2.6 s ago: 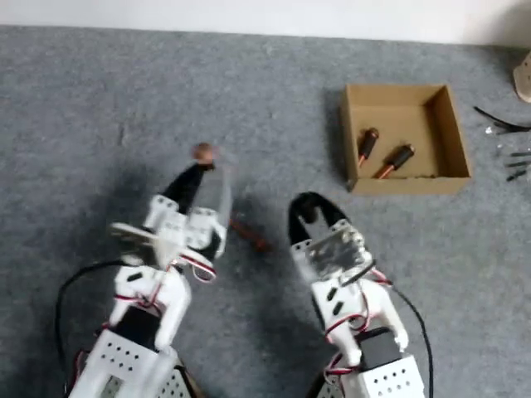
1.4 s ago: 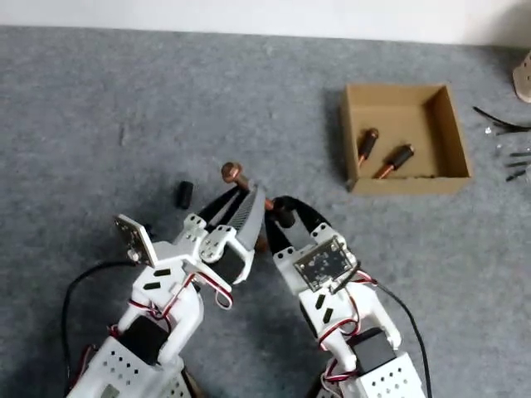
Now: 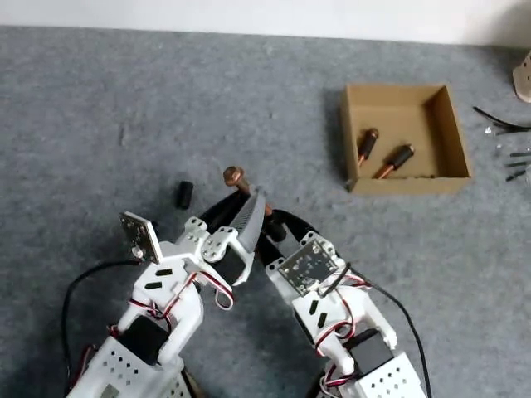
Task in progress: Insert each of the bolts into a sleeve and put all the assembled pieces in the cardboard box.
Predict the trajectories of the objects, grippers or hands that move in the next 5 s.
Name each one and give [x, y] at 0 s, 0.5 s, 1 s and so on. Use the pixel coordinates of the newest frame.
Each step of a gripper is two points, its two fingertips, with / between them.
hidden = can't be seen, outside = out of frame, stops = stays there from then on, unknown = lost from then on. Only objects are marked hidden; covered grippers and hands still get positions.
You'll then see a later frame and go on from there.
copper bolt: [250, 192] [245, 201] [241, 196] [243, 190] [253, 197] [254, 204] [263, 215] [271, 221] [279, 226] [292, 216] [312, 204]
black sleeve: [275, 228] [274, 228] [274, 228] [274, 228] [275, 229] [275, 231] [274, 231] [276, 230] [280, 228] [292, 217] [312, 205]
left gripper: [247, 191]/[261, 188] [243, 200]/[255, 200] [240, 193]/[252, 193] [241, 187]/[254, 186] [250, 196]/[263, 195] [251, 203]/[265, 204] [260, 214]/[272, 214] [252, 210]/[275, 214] [236, 199]/[276, 210] [214, 188]/[242, 194] [195, 184]/[204, 184]
right gripper: [259, 222]/[275, 211] [258, 222]/[274, 211] [258, 222]/[274, 211] [258, 222]/[274, 211] [259, 223]/[275, 211] [260, 224]/[275, 213] [262, 227]/[279, 215] [263, 226]/[281, 214] [265, 223]/[283, 212] [278, 211]/[297, 201] [298, 198]/[317, 190]

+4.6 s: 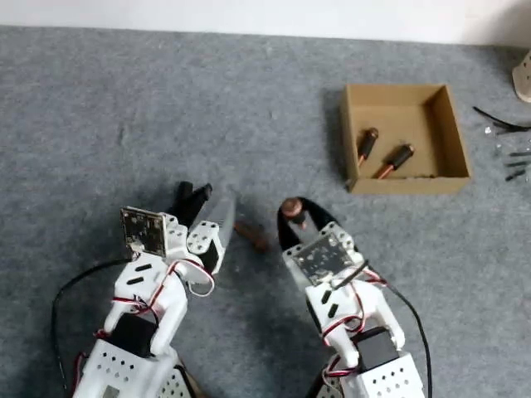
copper bolt: [295, 213] [314, 203] [319, 196] [340, 180] [366, 160] [387, 145] hidden hidden hidden hidden [375, 160]
black sleeve: [295, 214] [314, 205] [319, 198] hidden hidden hidden hidden hidden hidden hidden [377, 158]
assembled bolt and sleeve: [396, 161] [396, 161] [396, 161] hidden hidden hidden hidden [405, 171] stops
left gripper: [210, 186]/[233, 190] [191, 183]/[200, 183] [189, 181]/[196, 182] [189, 181]/[196, 182] [189, 181]/[196, 182] [186, 180]/[193, 181] [170, 178]/[177, 178] [154, 175]/[161, 176] [156, 179]/[168, 179] [163, 184]/[180, 185] [170, 189]/[192, 191]
right gripper: [281, 208]/[300, 198] [300, 197]/[320, 189] [304, 190]/[325, 182] [325, 175]/[348, 172] [350, 158]/[376, 160] [366, 146]/[395, 151] [341, 152]/[378, 151] [317, 158]/[362, 152] [302, 167]/[347, 157] [289, 176]/[333, 165] [275, 185]/[319, 172]

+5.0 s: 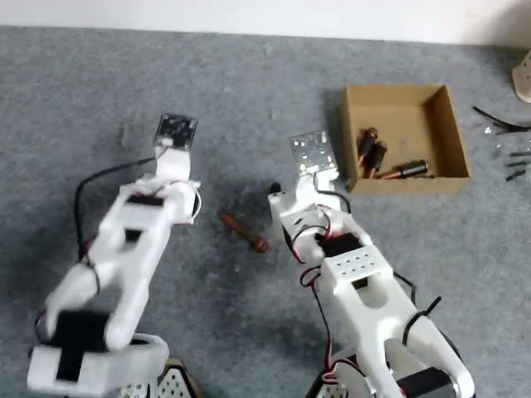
left gripper: [170, 189]/[192, 191] [171, 194]/[196, 197] [174, 195]/[194, 198] [181, 196]/[197, 201] [221, 212]/[235, 221] [274, 229]/[284, 243] [290, 224]/[299, 240] [265, 227]/[268, 252] [249, 227]/[246, 247] [244, 221]/[244, 233] [240, 210]/[244, 220]
right gripper: [275, 185]/[319, 172] [275, 185]/[319, 172] [275, 185]/[319, 172] [278, 184]/[322, 171] [302, 174]/[347, 167] [337, 162]/[382, 164] [357, 161]/[398, 169] [354, 159]/[396, 168] stops

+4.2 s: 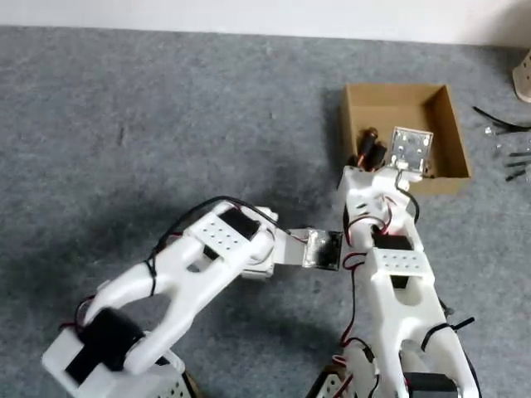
left gripper: [247, 228]/[245, 241] [243, 217]/[244, 228] [238, 206]/[244, 215] [233, 195]/[243, 202] [212, 183]/[224, 186] [181, 176]/[212, 172] [178, 176]/[210, 172] stops
right gripper: [353, 158]/[396, 167] [353, 158]/[396, 167] [353, 158]/[396, 167] [353, 158]/[396, 167] [353, 158]/[396, 167] [308, 170]/[350, 167] [303, 211]/[329, 193] [298, 253]/[309, 219] [299, 254]/[306, 226] [300, 244]/[308, 227] [298, 235]/[316, 228]

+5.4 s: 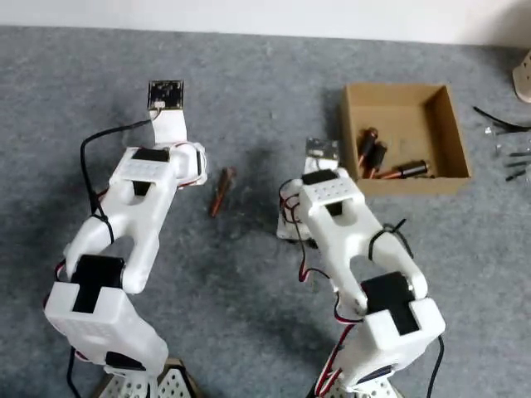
left gripper: [176, 176]/[207, 171] [176, 176]/[207, 171] [176, 176]/[207, 171] [178, 175]/[209, 171] [178, 174]/[208, 171] [176, 173]/[205, 169] [173, 173]/[203, 168] [173, 172]/[202, 167] [173, 172]/[202, 167] [182, 174]/[211, 172] [198, 176]/[226, 179]
right gripper: [293, 239]/[317, 240] [290, 229]/[310, 223] [287, 221]/[305, 208] [288, 226]/[301, 202] [288, 229]/[298, 201] [287, 231]/[296, 203] [286, 234]/[294, 206] [286, 233]/[294, 209] [287, 231]/[295, 213] [293, 224]/[304, 209] [301, 211]/[316, 201]

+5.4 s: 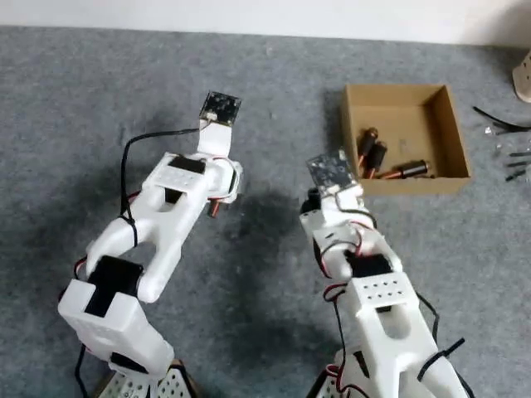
copper bolt: [222, 192] [222, 192] [223, 192] [197, 192] [193, 159] [190, 151] [187, 149] [230, 169] [263, 182] [252, 173] [235, 165]
black sleeve: [316, 198] [318, 196] [318, 196] [318, 187] [304, 187] [300, 187] [300, 187] [293, 188] [286, 189] [277, 184] [260, 186]
left gripper: [211, 178]/[238, 185] [216, 184]/[237, 189] [221, 183]/[233, 187] [193, 179]/[205, 181] [189, 143]/[202, 144] [183, 138]/[200, 138] [178, 141]/[197, 139] [221, 161]/[240, 163] [255, 175]/[274, 179] [239, 166]/[260, 170] [220, 158]/[242, 161]
right gripper: [308, 201]/[326, 194] [309, 199]/[328, 192] [309, 199]/[328, 192] [309, 190]/[327, 184] [294, 188]/[313, 181] [290, 187]/[309, 180] [290, 187]/[309, 180] [282, 187]/[299, 179] [275, 188]/[290, 178] [267, 183]/[285, 172] [249, 189]/[265, 176]

